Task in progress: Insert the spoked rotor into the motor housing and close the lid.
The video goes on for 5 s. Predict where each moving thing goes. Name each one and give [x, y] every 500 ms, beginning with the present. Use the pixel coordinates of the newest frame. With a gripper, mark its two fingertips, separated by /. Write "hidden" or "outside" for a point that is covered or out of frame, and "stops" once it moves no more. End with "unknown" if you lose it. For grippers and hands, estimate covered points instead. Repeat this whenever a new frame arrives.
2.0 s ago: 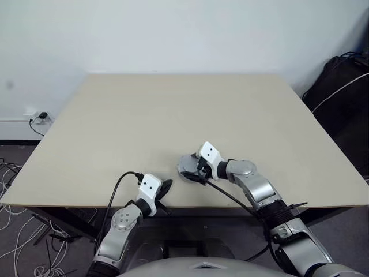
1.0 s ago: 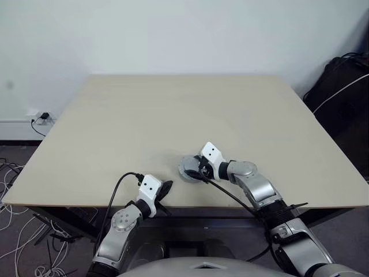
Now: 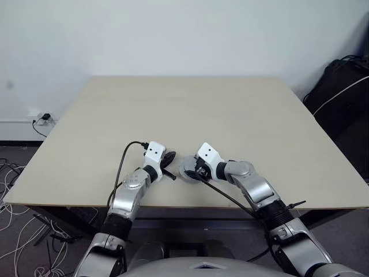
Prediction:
round gray motor housing with lid: [191, 169] [191, 170] [192, 170] [196, 170] [197, 171] [196, 171] [194, 170] [191, 169] [192, 171] [188, 166] [185, 161]
left gripper: [176, 152]/[172, 156] [184, 159]/[181, 163] [185, 162]/[182, 166] [188, 164]/[184, 167] [188, 164]/[184, 167] [188, 164]/[184, 167] [185, 163]/[181, 167] [183, 163]/[179, 167] [183, 163]/[179, 167] [174, 164]/[172, 168] [166, 164]/[165, 169]
right gripper: [184, 171]/[194, 157] [184, 171]/[194, 157] [184, 171]/[195, 158] [197, 171]/[211, 160] [203, 166]/[218, 167] [194, 169]/[198, 175] [193, 165]/[200, 174] [197, 169]/[201, 176] [196, 171]/[200, 178] [194, 167]/[197, 175] [192, 163]/[195, 172]

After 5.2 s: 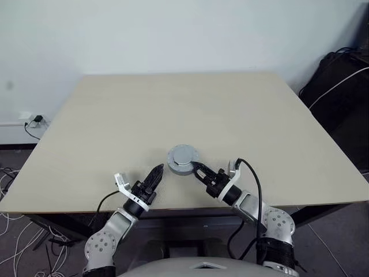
round gray motor housing with lid: [183, 160] [177, 164] [172, 170] [167, 173] [157, 155] [152, 137] [157, 135] [156, 143] [152, 147] [155, 147] [157, 146]
left gripper: [163, 164]/[163, 170] [167, 164]/[166, 171] [169, 165]/[167, 173] [169, 166]/[166, 174] [158, 148]/[156, 157] [153, 131]/[152, 139] [158, 127]/[156, 135] [157, 137]/[152, 146] [153, 154]/[144, 162] [152, 161]/[133, 166] [153, 160]/[129, 158]
right gripper: [191, 162]/[194, 171] [185, 166]/[189, 175] [180, 172]/[184, 180] [178, 171]/[183, 179] [180, 171]/[192, 169] [183, 171]/[202, 160] [188, 170]/[208, 157] [189, 169]/[209, 158] [189, 172]/[208, 161] [204, 169]/[226, 164] [217, 171]/[241, 169]

